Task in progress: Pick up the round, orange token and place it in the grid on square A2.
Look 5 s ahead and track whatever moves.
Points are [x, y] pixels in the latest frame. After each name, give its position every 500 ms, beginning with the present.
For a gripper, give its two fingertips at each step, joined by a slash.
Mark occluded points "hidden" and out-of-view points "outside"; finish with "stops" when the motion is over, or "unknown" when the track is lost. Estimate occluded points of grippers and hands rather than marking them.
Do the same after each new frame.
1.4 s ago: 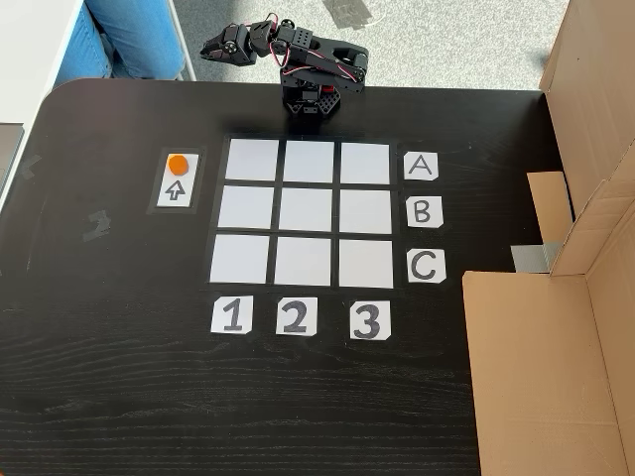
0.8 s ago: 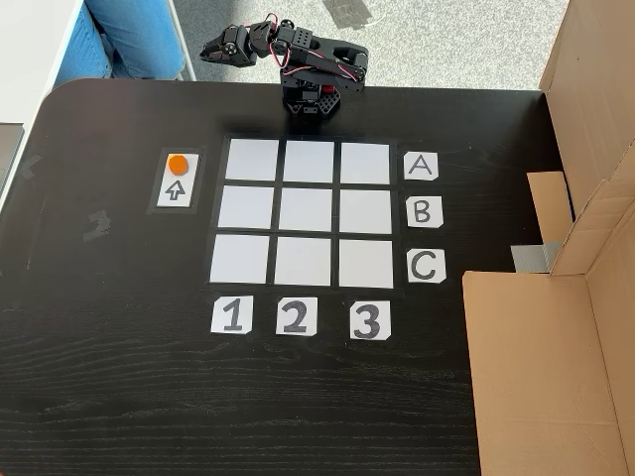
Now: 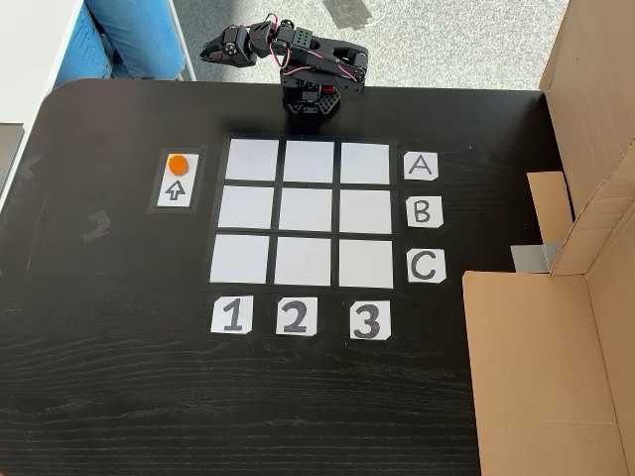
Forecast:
round orange token: [178, 165] [178, 165] [178, 165] [178, 165] [178, 165] [178, 165] [178, 165] [178, 165] [177, 163] [171, 153] [163, 135]
gripper: [200, 57]/[200, 56] [200, 62]/[197, 59] [196, 58]/[178, 49] [182, 76]/[158, 72] [177, 102]/[150, 103] [177, 138]/[147, 144] [187, 152]/[157, 159] [197, 158]/[168, 167] [198, 165]/[170, 174] [191, 163]/[180, 166] [169, 139]/[156, 139]

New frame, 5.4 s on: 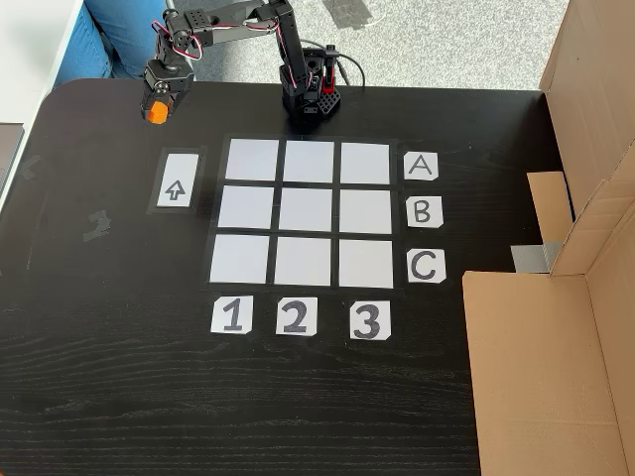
round orange token: [157, 112] [171, 93] [212, 114] [246, 126] [280, 138] [294, 147] [300, 150] [302, 151] [303, 157] stops
gripper: [165, 117]/[153, 118] [175, 96]/[167, 100] [214, 116]/[216, 123] [247, 133]/[255, 140] [278, 141]/[288, 146] [287, 150]/[299, 153] [295, 151]/[306, 154] [295, 152]/[307, 155] [294, 157]/[312, 162] [279, 171]/[294, 179] [202, 130]/[205, 129]

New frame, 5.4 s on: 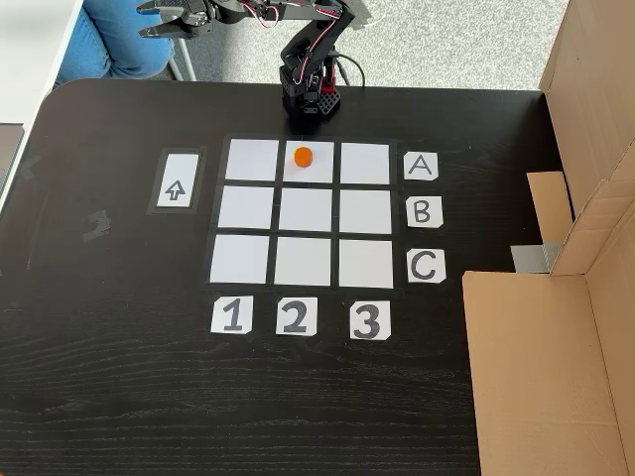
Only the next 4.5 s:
gripper: [139, 36]/[135, 21] outside [179, 33]/[178, 32] [188, 53]/[187, 52] [195, 58]/[195, 58] [199, 65]/[199, 65] stops

